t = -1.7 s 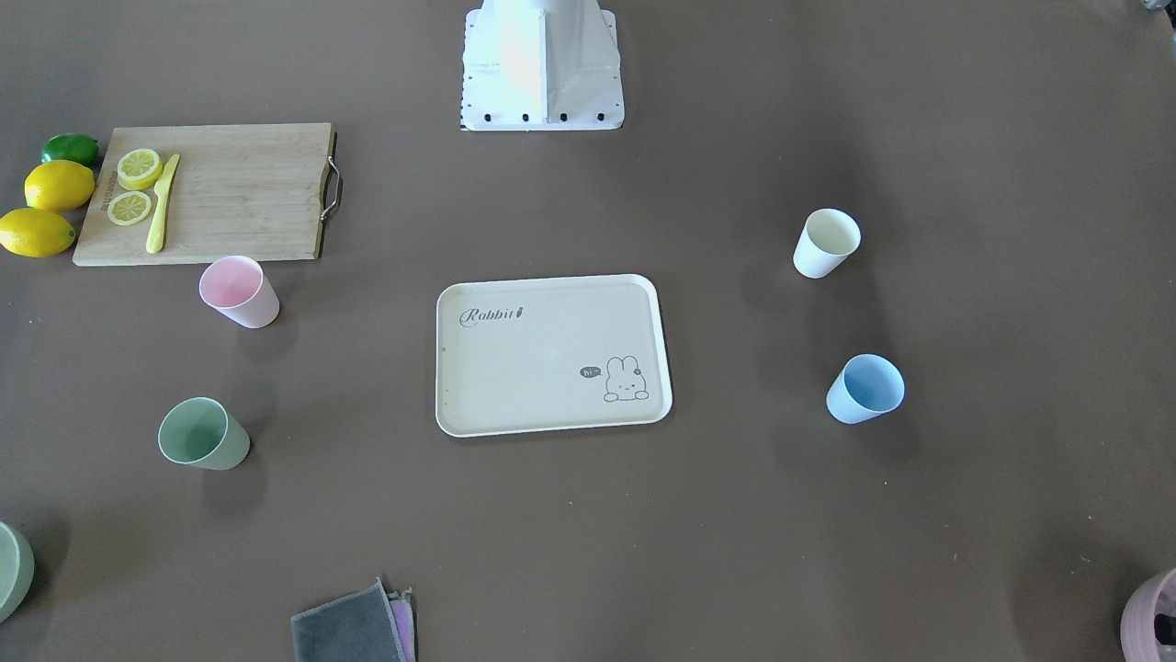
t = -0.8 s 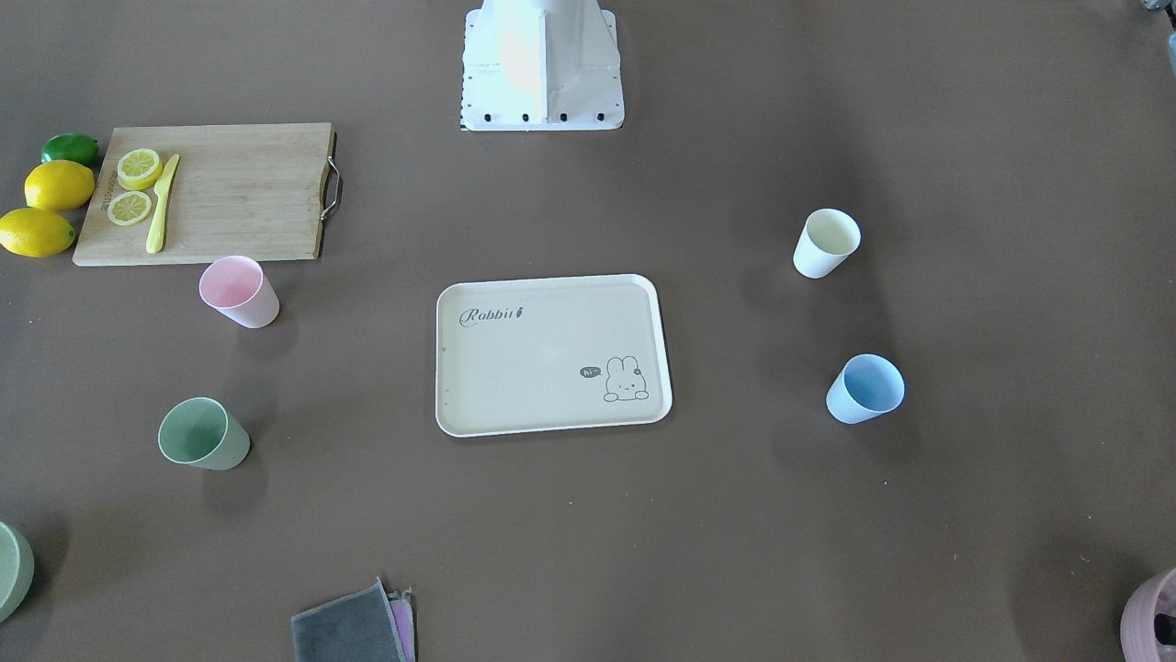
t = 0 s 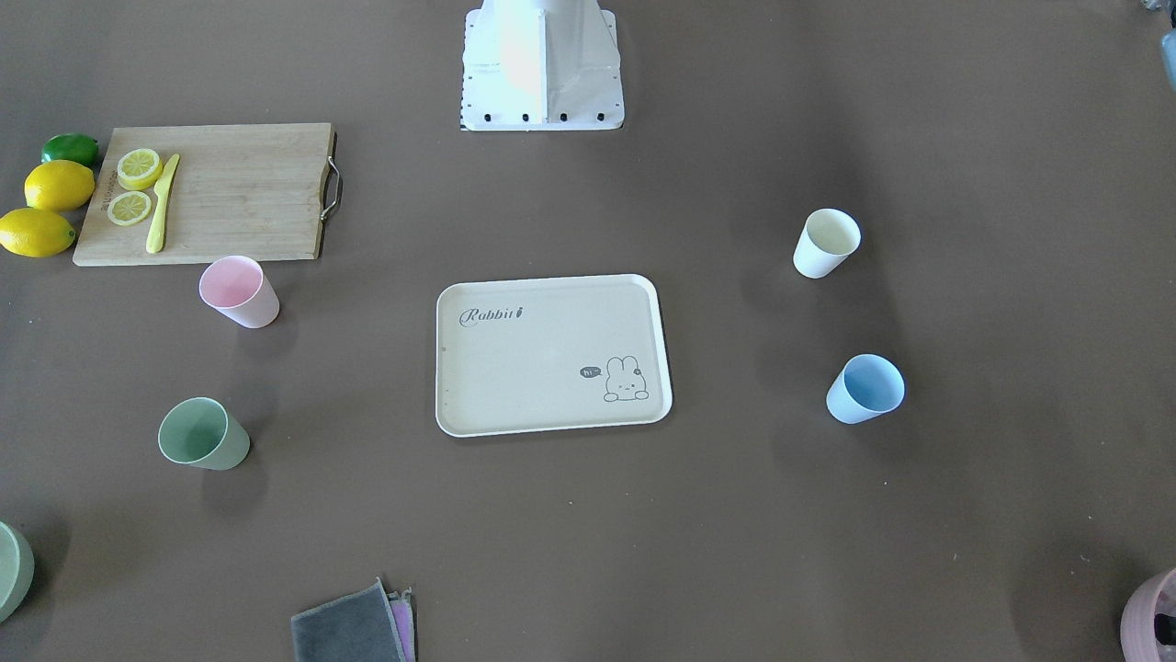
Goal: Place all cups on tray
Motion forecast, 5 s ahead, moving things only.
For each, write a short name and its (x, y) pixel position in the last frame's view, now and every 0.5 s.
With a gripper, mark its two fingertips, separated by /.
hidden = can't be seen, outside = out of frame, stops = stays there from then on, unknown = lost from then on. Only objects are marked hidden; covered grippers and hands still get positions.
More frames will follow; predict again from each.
pink cup: (239, 292) (239, 292) (239, 292) (239, 292) (239, 292) (239, 292) (239, 292) (239, 292) (242, 291) (297, 291) (402, 292)
cream cup: (827, 243) (827, 243) (827, 243) (827, 243) (827, 243) (827, 243) (825, 243) (820, 244) (784, 253) (719, 268) (644, 285)
robot's left gripper: outside outside/(1162, 241) (1172, 261)/(1108, 254) (1027, 258)/(968, 255) (939, 252)/(883, 247) (902, 246)/(850, 239) (883, 246)/(843, 240) (853, 245)/(852, 245) (824, 249)/(822, 248) (735, 263)/(733, 263) (659, 281)/(658, 281)
robot's right gripper: outside outside outside outside (101, 275)/(33, 290) (194, 275)/(131, 291) (216, 274)/(154, 291) (237, 282)/(177, 295) (221, 293)/(207, 296) (236, 297)/(234, 297) (365, 295)/(363, 295)

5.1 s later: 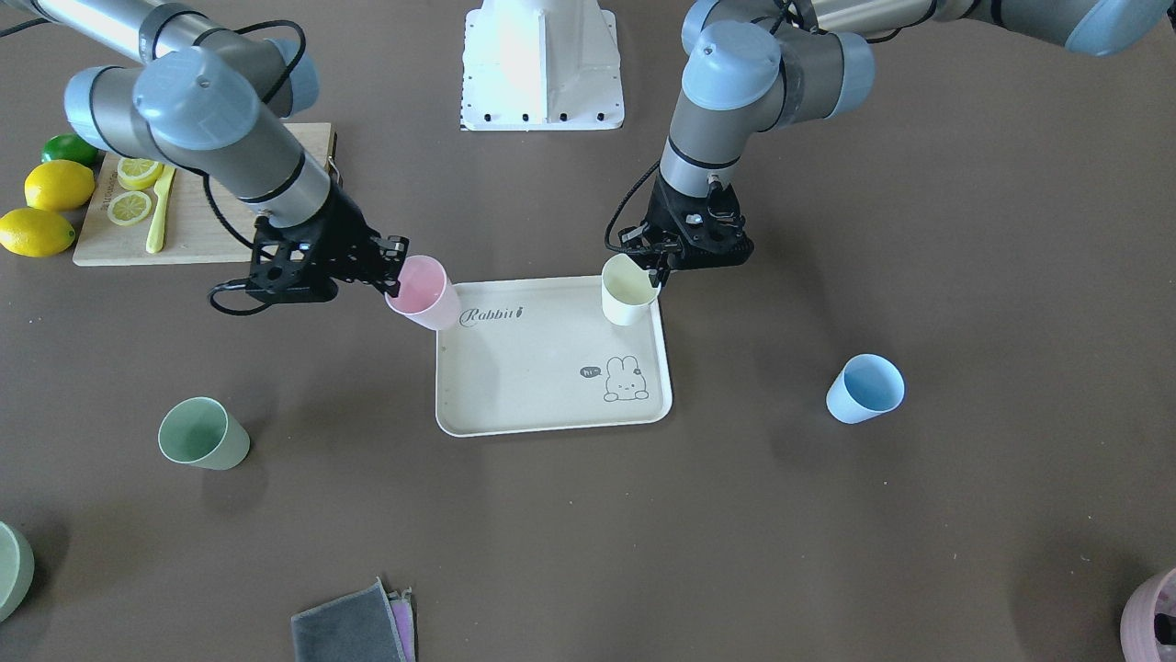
pink cup: (423, 292) (451, 294) (479, 296) stops
blue cup: (865, 388) (865, 388) (865, 388) (865, 388) (865, 388) (865, 388) (860, 387) (843, 381) (816, 364) (731, 356) (647, 349)
green cup: (204, 434) (204, 434) (204, 434) (204, 434) (204, 434) (204, 434) (204, 434) (204, 434) (208, 433) (277, 414) (345, 395)
robot's left gripper: (656, 282)/(654, 282) (654, 286)/(652, 286) (788, 310)/(731, 307) (960, 348)/(885, 343) (976, 368)/(904, 366) (960, 383)/(893, 383) (922, 391)/(878, 391) (867, 380)/(865, 380) (843, 362)/(841, 362) (728, 333)/(727, 333) (662, 336)/(660, 336)
robot's right gripper: (393, 293)/(392, 293) (455, 291)/(453, 291) (470, 291)/(432, 291) (386, 312)/(316, 309) (250, 354)/(171, 356) (190, 370)/(107, 373) (171, 387)/(90, 390) (187, 421)/(110, 424) (192, 437)/(127, 438) (195, 425)/(190, 425) (300, 400)/(298, 400)

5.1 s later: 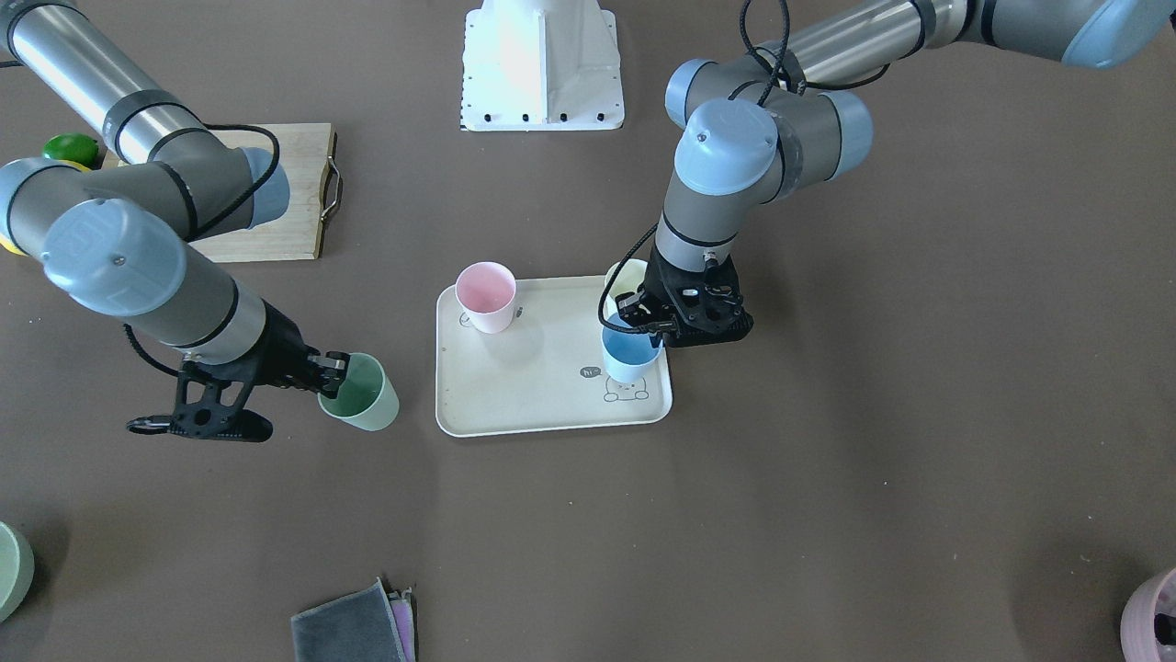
green cup: (358, 392) (404, 379) (449, 367) (474, 360) stops
robot's left gripper: (656, 341)/(655, 341) (652, 352)/(643, 353) (681, 339)/(620, 343) (751, 312)/(681, 314) (903, 279)/(825, 277) (1111, 249)/(1025, 238) outside/(1130, 202) outside/(1139, 202) outside/(1143, 208) outside/(1149, 207) outside/(1153, 205)
robot's right gripper: (329, 393)/(327, 393) (424, 359)/(422, 359) (460, 353)/(439, 351) (424, 361)/(359, 356) (163, 384)/(89, 388) outside outside outside stops

